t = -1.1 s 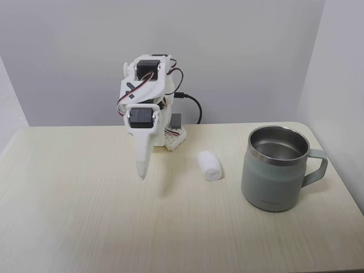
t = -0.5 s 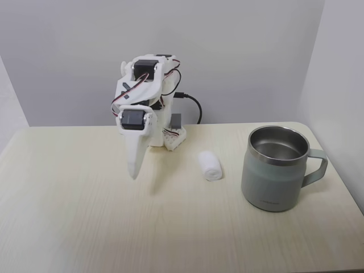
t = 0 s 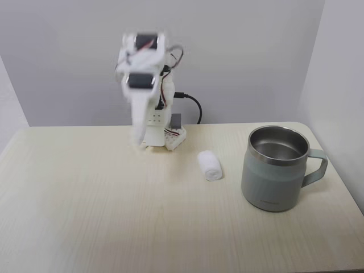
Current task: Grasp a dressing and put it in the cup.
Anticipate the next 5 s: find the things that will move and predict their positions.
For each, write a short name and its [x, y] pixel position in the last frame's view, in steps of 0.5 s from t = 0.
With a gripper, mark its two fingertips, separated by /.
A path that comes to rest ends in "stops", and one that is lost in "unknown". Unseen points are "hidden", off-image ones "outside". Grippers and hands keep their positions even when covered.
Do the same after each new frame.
white rolled gauze dressing: [210, 165] [210, 165] [210, 165] [210, 165] [211, 165] [213, 159] [213, 127] [233, 90] [279, 102] [284, 122] [288, 128]
white robot gripper: [138, 143]/[137, 144] [177, 98]/[186, 90] [182, 114]/[210, 108] [197, 151]/[226, 146] [201, 161]/[223, 155] [204, 162]/[221, 156] [203, 127]/[220, 122] [224, 99]/[239, 86] [271, 110]/[288, 98] [276, 128]/[294, 119] [274, 132]/[303, 122]

